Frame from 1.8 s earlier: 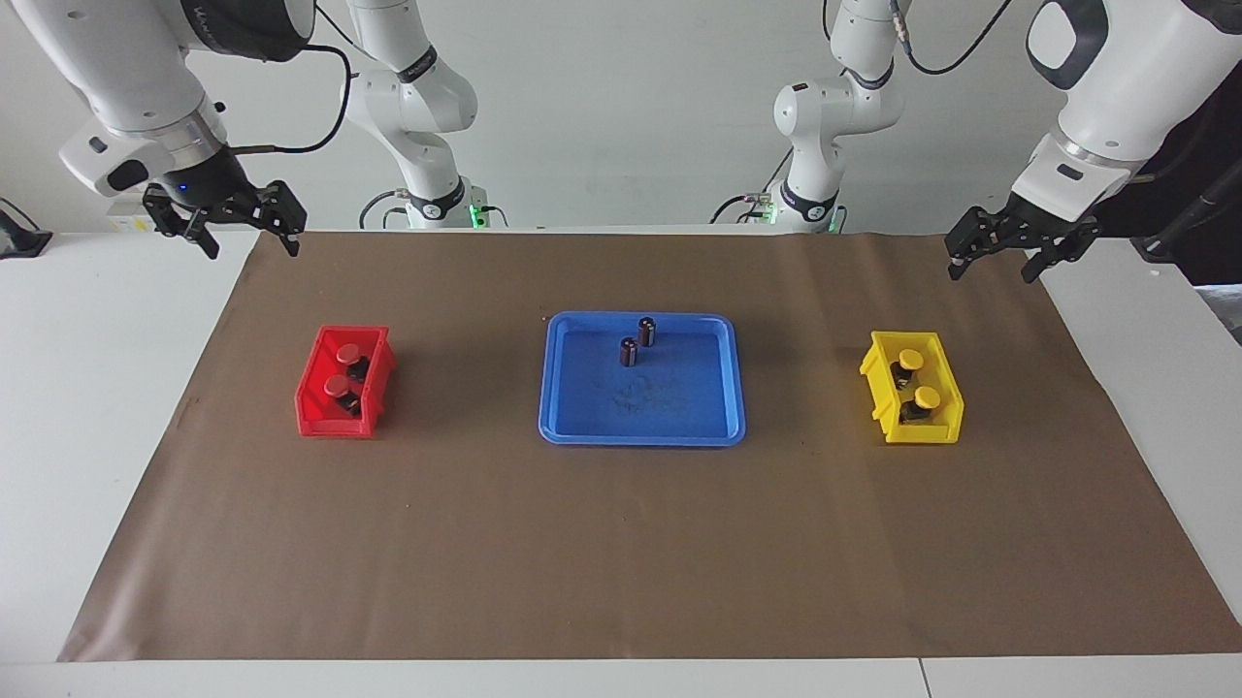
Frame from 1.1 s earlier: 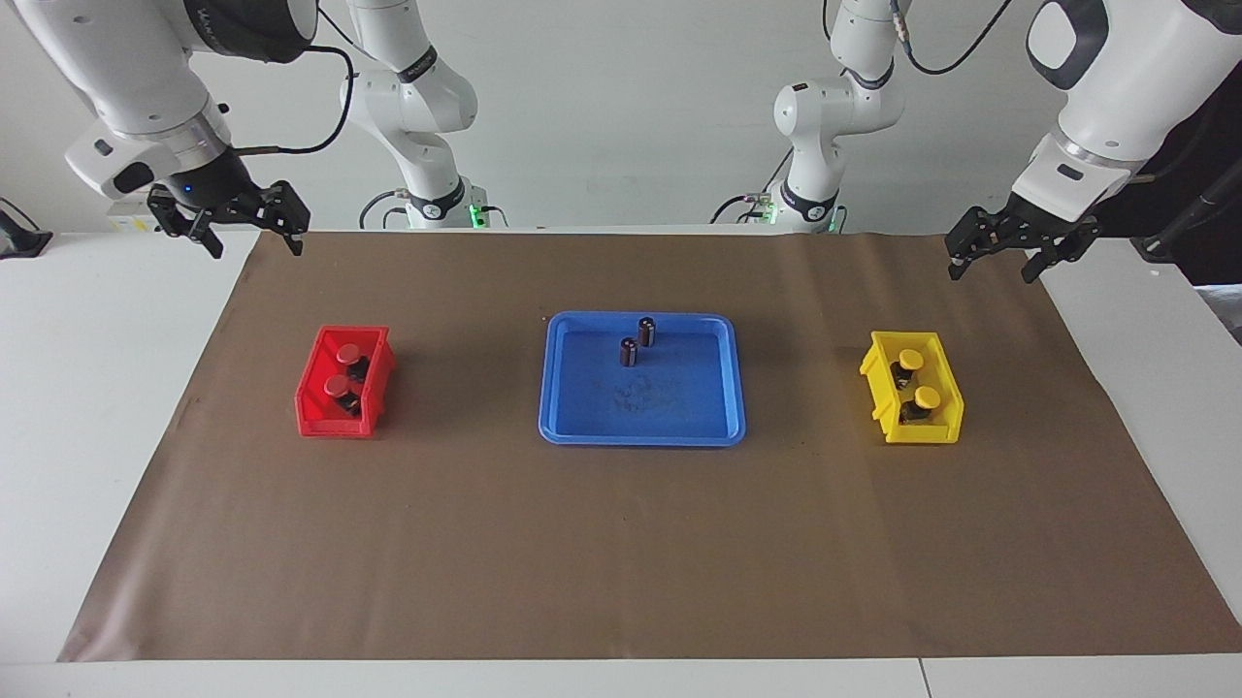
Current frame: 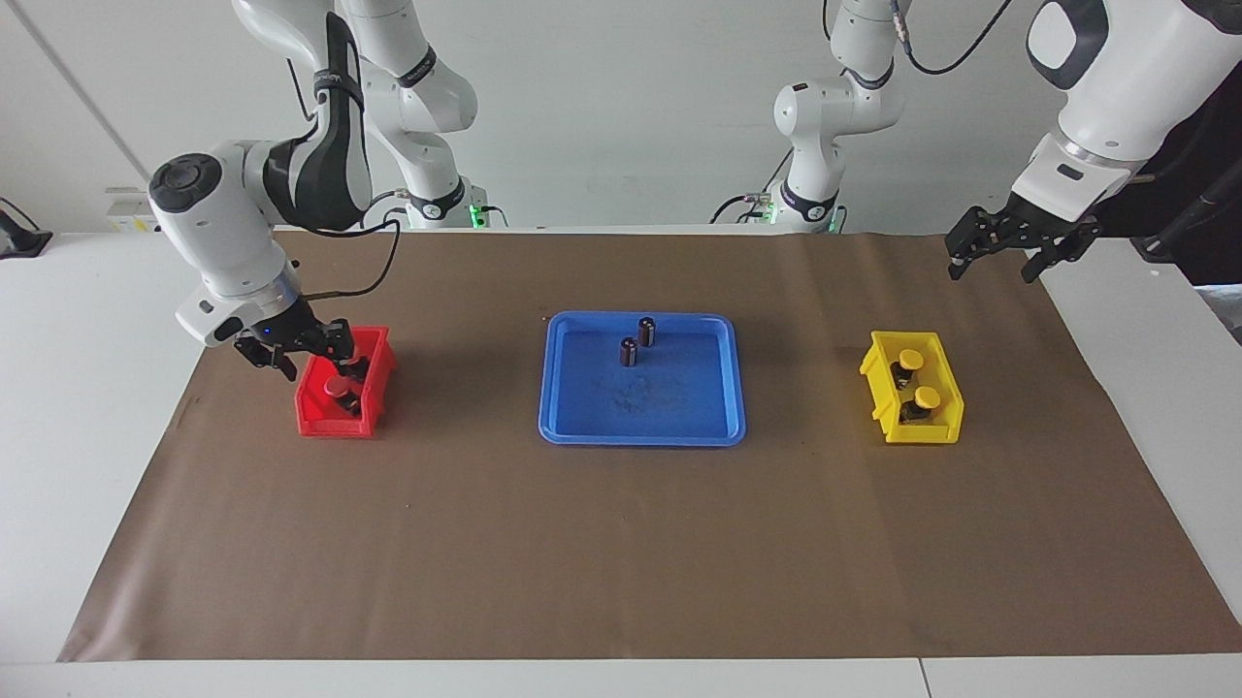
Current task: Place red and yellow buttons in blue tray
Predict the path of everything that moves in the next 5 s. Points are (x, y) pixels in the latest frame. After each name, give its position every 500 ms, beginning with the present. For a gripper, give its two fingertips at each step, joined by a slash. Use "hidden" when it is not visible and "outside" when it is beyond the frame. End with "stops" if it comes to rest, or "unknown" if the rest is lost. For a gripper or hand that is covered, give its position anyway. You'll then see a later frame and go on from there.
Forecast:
red push button: (342, 394) (342, 394) (342, 394) (342, 394) (342, 392) (322, 371) (442, 359) (597, 372) (624, 383) (631, 392) (631, 392)
yellow push button: (920, 403) (920, 403) (920, 403) (920, 403) (920, 403) (920, 403) (920, 403) (920, 403) (920, 403) (914, 402) (887, 395)
robot's left gripper: (959, 275)/(1027, 277) (959, 275)/(1027, 277) (959, 274)/(1027, 277) (959, 274)/(1027, 277) (959, 274)/(1027, 277) (957, 274)/(1025, 277) (951, 296)/(1017, 297) (921, 360)/(974, 361) (921, 390)/(956, 389) (915, 402)/(947, 401) (917, 402)/(940, 401)
robot's right gripper: (295, 377)/(342, 372) (307, 391)/(349, 387) (319, 392)/(359, 388) (318, 391)/(358, 387) (326, 391)/(352, 388) (305, 371)/(331, 367) (401, 350)/(430, 348) (599, 364)/(625, 364) (616, 381)/(640, 381) (609, 386)/(648, 387) (431, 368)/(494, 368)

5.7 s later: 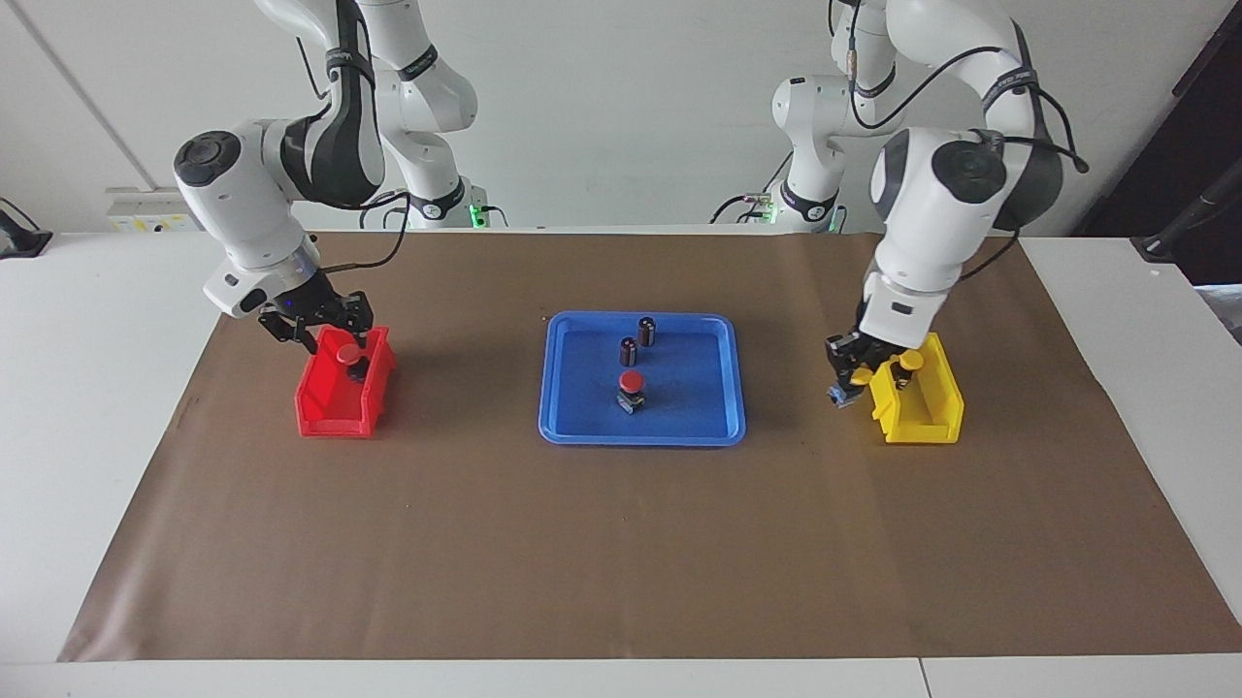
red push button: (353, 361) (353, 361) (353, 361) (353, 361) (352, 359) (332, 349) (454, 363) (555, 386) (576, 394) stops
yellow push button: (850, 386) (730, 380) (682, 382) (669, 386) stops
robot's left gripper: (846, 380)/(869, 372) (715, 380)/(737, 374) (661, 378)/(682, 372) (656, 388)/(689, 379) (720, 376)/(775, 366) (908, 325)/(973, 326) (915, 332)/(977, 334) (918, 355)/(960, 353) (905, 361)/(941, 359) (896, 366)/(931, 364) (913, 368)/(936, 367)
robot's right gripper: (317, 351)/(362, 346) (321, 362)/(361, 357) (328, 363)/(366, 358) (331, 364)/(368, 359) (339, 365)/(364, 361) (309, 350)/(335, 344) (443, 363)/(471, 361) (560, 394)/(585, 394) (566, 395)/(591, 395) (491, 383)/(550, 388) (273, 265)/(342, 272)

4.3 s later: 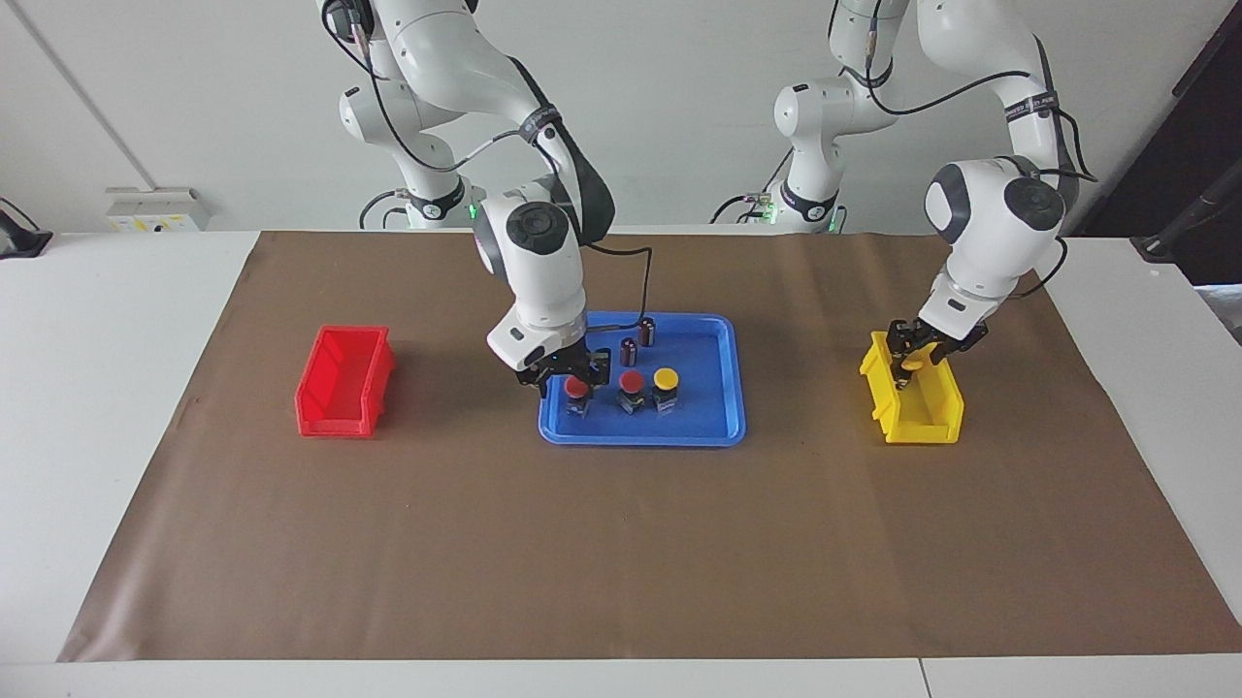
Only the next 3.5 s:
yellow push button: (906, 366) (920, 365) (880, 369) (759, 379) (714, 384) stops
robot's left gripper: (899, 364)/(934, 362) (901, 369)/(923, 367) (901, 360)/(927, 357) (741, 378)/(764, 372) (700, 389)/(721, 383) (698, 390)/(732, 380) (778, 363)/(837, 355) (883, 321)/(947, 318)
robot's right gripper: (544, 395)/(588, 396) (338, 308)/(405, 317) (208, 252)/(277, 256) (213, 246)/(282, 250) (222, 251)/(292, 254) stops

